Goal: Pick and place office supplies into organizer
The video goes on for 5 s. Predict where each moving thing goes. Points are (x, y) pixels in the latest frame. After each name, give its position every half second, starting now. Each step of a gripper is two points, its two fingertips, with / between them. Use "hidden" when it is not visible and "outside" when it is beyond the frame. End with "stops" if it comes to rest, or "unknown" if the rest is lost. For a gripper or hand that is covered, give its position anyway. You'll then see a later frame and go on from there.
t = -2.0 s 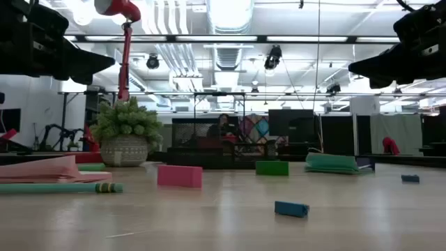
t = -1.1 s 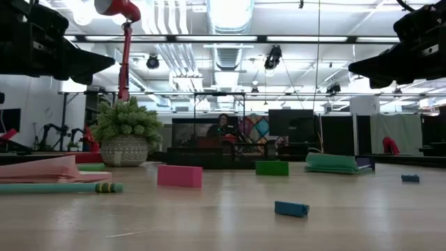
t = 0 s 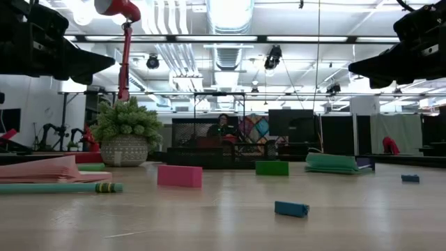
robot's left gripper: (110, 67)/(110, 67) (110, 67)/(110, 67) (110, 67)/(110, 67) (110, 67)/(110, 67) (110, 66)/(110, 66) (111, 47)/(111, 47) (115, 36)/(112, 33) (116, 19)/(114, 15) (115, 15)/(113, 11) (117, 21)/(115, 17) (117, 20)/(115, 16)
robot's right gripper: (349, 70)/(349, 70) (349, 70)/(349, 70) (349, 70)/(349, 70) (349, 70)/(349, 70) (349, 69)/(349, 69) (349, 36)/(349, 36) (335, 34)/(335, 41) (321, 37)/(326, 45) (300, 57)/(307, 64) (317, 91)/(323, 92) (329, 136)/(336, 132)

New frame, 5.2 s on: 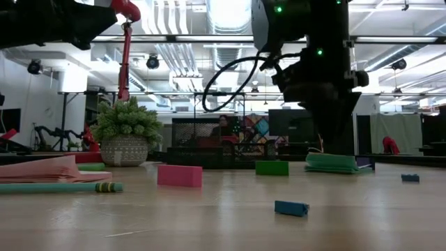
green sticky note pad: (337, 164) (337, 164) (337, 164) (337, 164) (340, 166) (332, 153) (320, 138) (309, 122) (277, 105) (257, 110) (252, 124)
robot's right gripper: (328, 144)/(337, 138) (319, 152)/(327, 144) (322, 162)/(330, 154) (323, 168)/(330, 158) (328, 166)/(331, 162) (331, 163)/(331, 163) (323, 137)/(323, 137) (306, 111)/(306, 111) (272, 93)/(272, 93) (249, 99)/(249, 99) (248, 118)/(248, 118)

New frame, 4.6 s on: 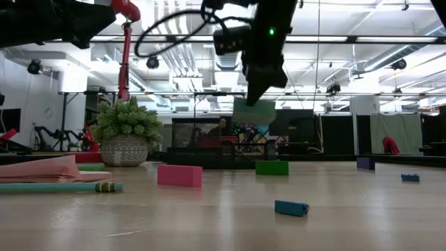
green sticky note pad: (254, 112) (251, 127) (250, 132) (249, 137) (247, 142) (247, 147) (247, 148) (247, 149) (248, 156) stops
robot's right gripper: (250, 104)/(250, 104) (248, 121)/(248, 121) (245, 132)/(245, 132) (244, 134)/(244, 134) (243, 137)/(243, 137) (241, 139)/(241, 139) (242, 143)/(242, 143) (241, 144)/(241, 144) (242, 147)/(242, 141) (229, 127)/(230, 122) (236, 104)/(239, 103)

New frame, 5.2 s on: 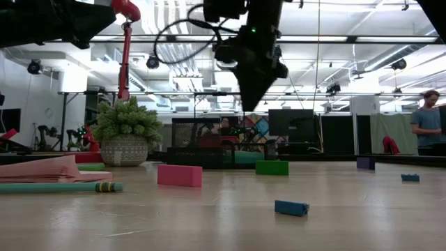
purple eraser: (365, 163) (365, 163) (365, 163) (365, 163) (365, 163) (365, 163) (365, 163) (365, 163) (365, 163) (368, 163) (353, 154)
robot's right gripper: (250, 111)/(254, 111) (290, 114)/(294, 111) (323, 118)/(327, 115) (358, 127)/(368, 125) (357, 145)/(365, 143) (354, 152)/(365, 151) (353, 152)/(363, 150) (359, 165)/(369, 162) (362, 166)/(368, 164) (364, 165)/(365, 165) (356, 161)/(357, 160)

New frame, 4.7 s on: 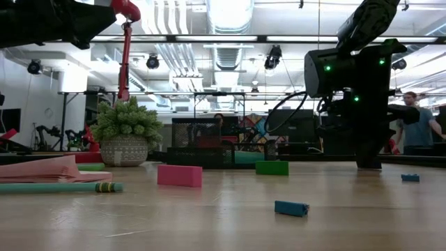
purple eraser: (369, 163) (342, 148) (315, 133) (281, 124) (252, 110) (226, 106) (202, 118) (191, 125) (191, 126) (190, 128) (191, 137)
robot's left gripper: (116, 19)/(114, 15) (116, 19)/(114, 15) (116, 19)/(114, 15) (116, 19)/(114, 15) (116, 19)/(114, 15) (117, 21)/(115, 17) (118, 26)/(117, 22) stops
robot's right gripper: (363, 165)/(365, 164) (348, 156)/(349, 155) (310, 138)/(311, 138) (272, 123)/(273, 123) (246, 104)/(247, 105) (221, 106)/(221, 106) (192, 112)/(193, 112) (188, 126)/(188, 125) (191, 125)/(191, 124) (186, 127)/(186, 126) (185, 137)/(185, 136)

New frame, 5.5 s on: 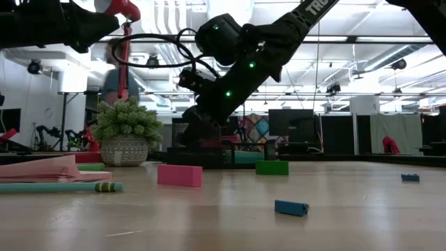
purple eraser: (189, 141) (189, 141) (189, 142) (190, 143) (190, 146) (190, 152) stops
robot's right gripper: (184, 140)/(184, 140) (184, 141)/(185, 141) (185, 142)/(186, 140) (184, 143)/(188, 140) (183, 144)/(189, 139) (182, 143)/(189, 137) (178, 138)/(187, 135) (180, 139)/(189, 137) (179, 137)/(188, 135) (173, 127)/(182, 125) (215, 147)/(220, 143)

